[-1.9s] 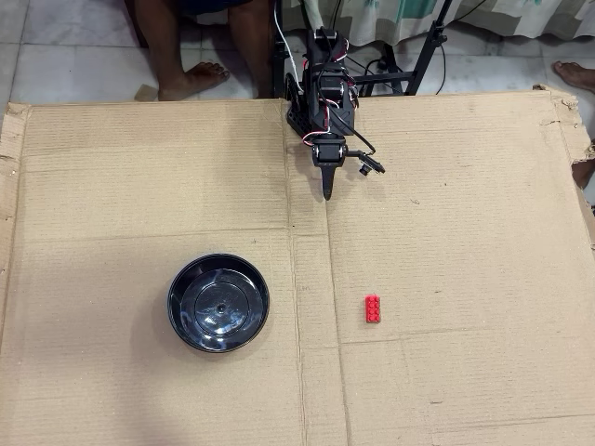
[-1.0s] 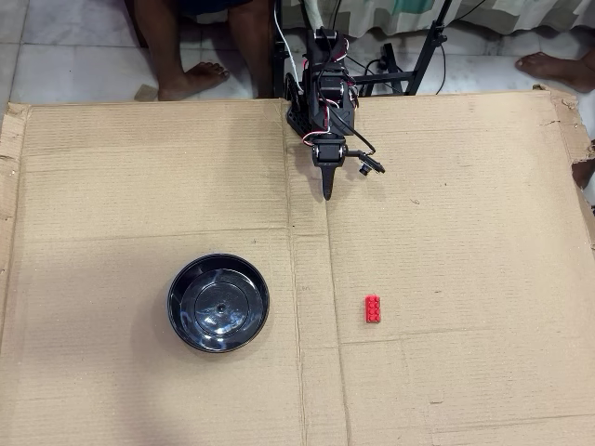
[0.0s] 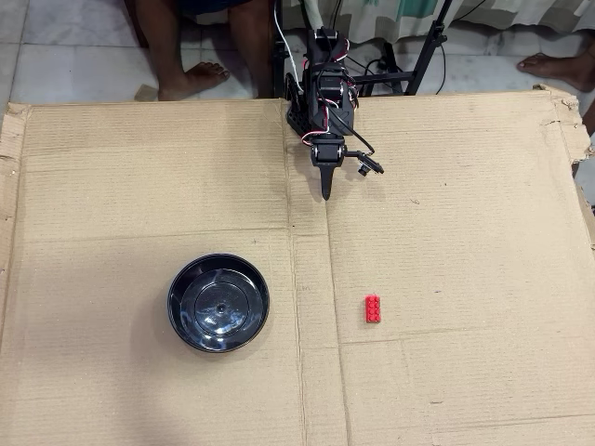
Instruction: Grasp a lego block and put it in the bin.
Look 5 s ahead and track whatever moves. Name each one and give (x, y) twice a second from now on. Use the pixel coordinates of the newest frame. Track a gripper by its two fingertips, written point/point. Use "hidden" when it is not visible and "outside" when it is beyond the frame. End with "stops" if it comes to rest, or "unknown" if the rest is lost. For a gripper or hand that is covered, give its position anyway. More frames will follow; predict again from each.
gripper: (325, 200)/(325, 200) (327, 200)/(326, 200) (329, 198)/(329, 198) (332, 199)/(309, 205) (358, 225)/(324, 229) (368, 258)/(333, 259) (391, 281)/(357, 284) (392, 303)/(359, 305) (391, 312)/(359, 314) (393, 321)/(382, 322) (386, 323)/(376, 323)

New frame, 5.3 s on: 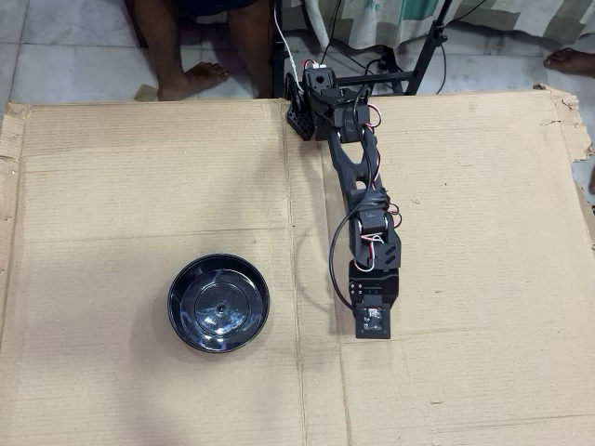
red lego block: hidden hidden hidden (229, 286) (222, 295) (225, 302) stops
gripper: (379, 327)/(368, 327) (337, 315)/(325, 313) (272, 308)/(261, 303) (229, 294)/(220, 288) (224, 294)/(189, 274) (244, 293)/(204, 275) (287, 252)/(242, 241) (331, 217)/(287, 217) (336, 210)/(299, 213) (338, 204)/(320, 208) (335, 207)/(336, 211)

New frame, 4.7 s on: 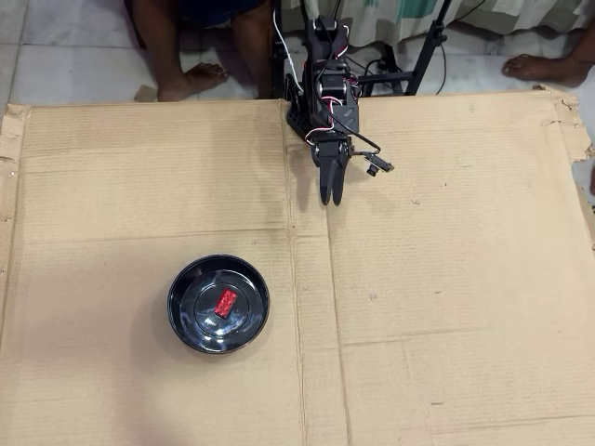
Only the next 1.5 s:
gripper: (336, 205)/(327, 209) (337, 207)/(340, 212) (334, 201)/(336, 210) (333, 200)/(333, 200)

